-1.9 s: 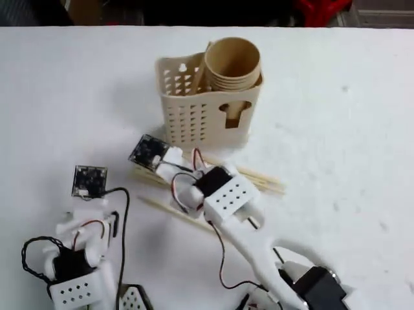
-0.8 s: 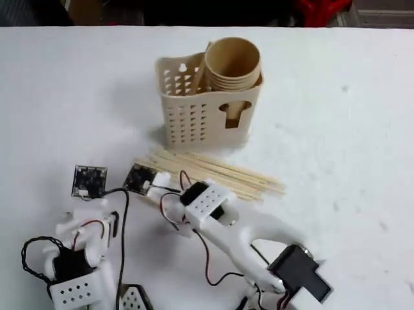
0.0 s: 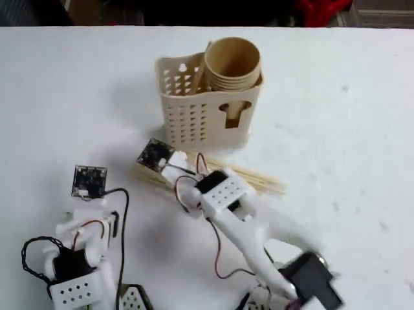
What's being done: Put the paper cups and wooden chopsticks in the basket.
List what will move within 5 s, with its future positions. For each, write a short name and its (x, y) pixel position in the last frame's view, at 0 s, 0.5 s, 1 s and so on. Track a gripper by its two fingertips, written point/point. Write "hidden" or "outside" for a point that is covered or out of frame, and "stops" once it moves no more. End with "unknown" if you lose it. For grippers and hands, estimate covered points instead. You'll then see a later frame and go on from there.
wooden chopstick: (197, 192) (191, 157) (184, 102) (181, 58) (194, 74) (204, 87) stops
wooden chopstick: (193, 183) (193, 183) (193, 183) (193, 183) (193, 183) (193, 183) (193, 183) (193, 183) (193, 183) (193, 177) (185, 143)
right gripper: (188, 191)/(191, 187) (175, 145)/(179, 141) (160, 75)/(165, 71) (149, 17)/(156, 13) (152, 37)/(166, 29) (157, 64)/(175, 53) (166, 119)/(179, 109) (174, 175)/(182, 165) (178, 185)/(182, 177) (179, 176)/(183, 171) (172, 131)/(176, 127)

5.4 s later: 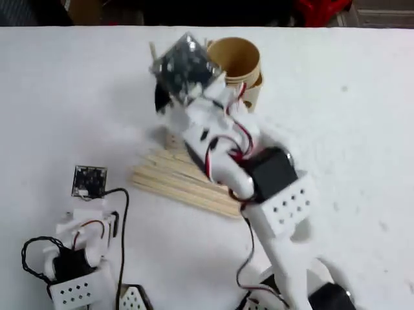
wooden chopstick: (175, 102) hidden hidden hidden hidden (193, 87) stops
wooden chopstick: (186, 201) (186, 201) (186, 201) (186, 201) (186, 201) (186, 201) (187, 200) (188, 200) (190, 200) (176, 156) (168, 99)
right gripper: (162, 76)/(168, 73) (163, 15)/(169, 12) (164, 14)/(172, 10) (164, 33)/(181, 26) (169, 112)/(182, 101) (174, 190)/(184, 177) (176, 204)/(183, 193) (178, 202)/(182, 194) (180, 200)/(184, 195) (170, 156)/(174, 151) (157, 87)/(162, 83)

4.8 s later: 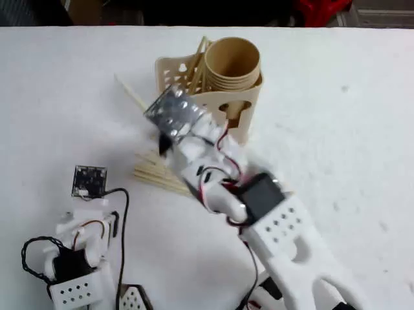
wooden chopstick: (167, 129) (170, 55) hidden hidden hidden (188, 89) stops
wooden chopstick: (188, 192) (188, 192) (188, 192) (188, 192) (188, 192) (188, 192) (188, 192) (188, 192) (188, 193) (187, 197) (186, 203)
right gripper: (163, 130)/(168, 125) (148, 22)/(154, 19) (153, 10)/(160, 7) (155, 41)/(167, 34) (157, 72)/(174, 61) (170, 176)/(182, 163) (182, 185)/(193, 172) (183, 186)/(193, 174) (184, 192)/(193, 180) (184, 199)/(192, 187) (183, 204)/(191, 191)

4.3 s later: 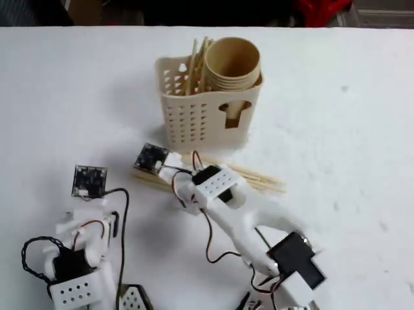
wooden chopstick: (189, 190) (188, 192) (187, 195) (186, 198) (185, 202) (183, 203) stops
wooden chopstick: (188, 195) (186, 201) (185, 206) (184, 211) (183, 216) (181, 218) (179, 221) stops
right gripper: (184, 197)/(193, 185) (183, 202)/(192, 189) (182, 207)/(191, 194) (182, 212)/(189, 201) (182, 214)/(187, 207) (184, 207)/(191, 197) (186, 200)/(195, 187) (183, 208)/(192, 195) (183, 204)/(190, 194) (184, 197)/(189, 190) (183, 190)/(188, 184)

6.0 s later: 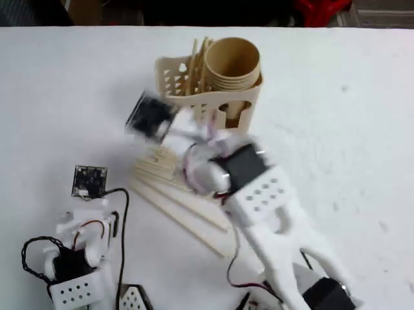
wooden chopstick: (182, 203) (182, 203) (182, 203) (182, 203) (171, 137) (160, 72) (156, 47) (157, 49) (180, 72) (195, 89) (193, 90)
right gripper: (174, 173)/(185, 160) (173, 183)/(182, 172) (172, 192)/(179, 184) (171, 202)/(176, 196) (162, 133)/(167, 129) (152, 64)/(158, 61) (152, 43)/(158, 40) (157, 53)/(164, 51) (176, 69)/(187, 62) (190, 109)/(206, 99) (183, 174)/(196, 162)

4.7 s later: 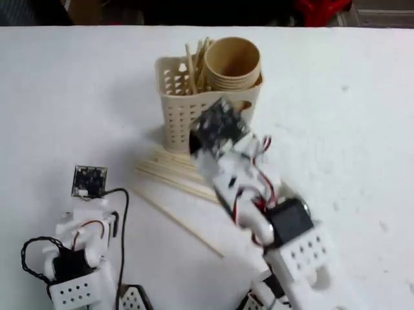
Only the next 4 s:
wooden chopstick: (195, 90) (192, 90) (176, 96) (176, 96) (176, 96) (176, 96) hidden hidden (174, 94)
wooden chopstick: (177, 222) (177, 222) (177, 222) (181, 214) (178, 171) (155, 86) (145, 31) (158, 44) (188, 69)
right gripper: (192, 130)/(210, 120) (177, 203)/(188, 189) (170, 220)/(177, 209) (175, 212)/(179, 207) (176, 174)/(180, 170) (152, 88)/(158, 84) (126, 11)/(133, 7) (146, 31)/(152, 28) (180, 56)/(188, 53)

